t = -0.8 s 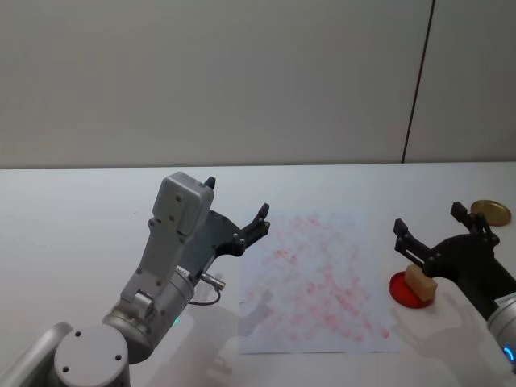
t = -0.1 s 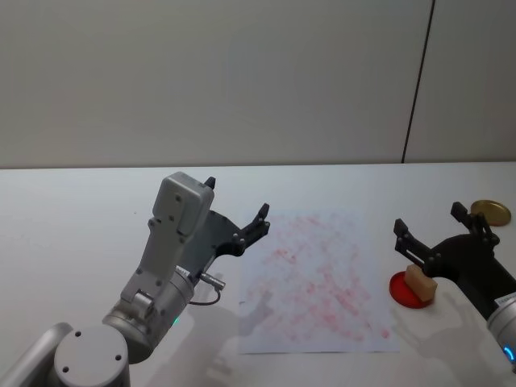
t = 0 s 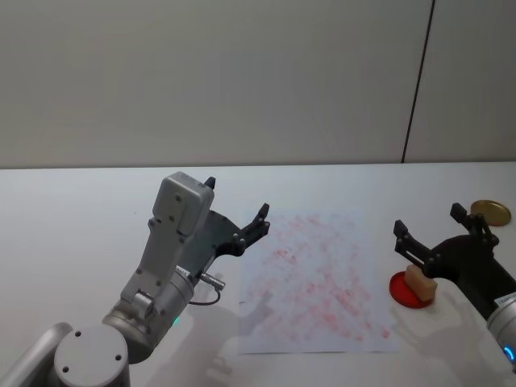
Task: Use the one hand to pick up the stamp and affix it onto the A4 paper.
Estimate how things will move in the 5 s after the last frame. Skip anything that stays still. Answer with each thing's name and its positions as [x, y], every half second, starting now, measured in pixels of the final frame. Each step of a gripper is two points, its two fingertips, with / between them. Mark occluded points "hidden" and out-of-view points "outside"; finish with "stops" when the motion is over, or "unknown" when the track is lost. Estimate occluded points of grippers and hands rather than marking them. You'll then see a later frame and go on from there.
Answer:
wooden block stamp: [420, 283] [420, 283] [420, 283] [419, 282] [414, 281] [398, 281] [382, 281] [371, 290] [364, 304] [364, 304] [376, 294]
robot's right gripper: [395, 226]/[448, 208] [392, 251]/[441, 232] [392, 276]/[438, 258] [394, 283]/[432, 268] [404, 281]/[420, 274] [405, 270]/[415, 265] [378, 272]/[388, 267] [357, 293]/[366, 287] [355, 303]/[364, 297] [355, 305]/[364, 299] [363, 280]/[372, 275]

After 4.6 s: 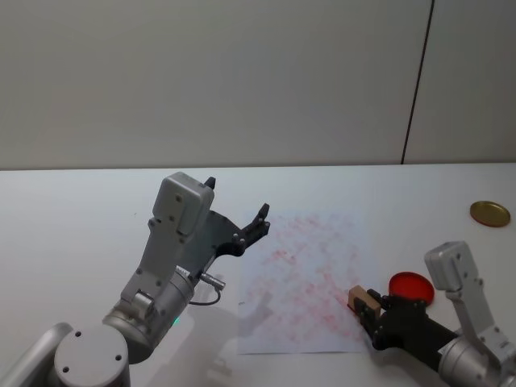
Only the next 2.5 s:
wooden block stamp: [364, 304] [379, 292] [394, 280] [409, 268] [413, 271] [418, 274]
robot's right gripper: [354, 304]/[364, 298] [366, 274]/[376, 268] [388, 259]/[398, 253] [402, 266]/[412, 261] [407, 269]/[417, 264] [397, 270]/[427, 255]

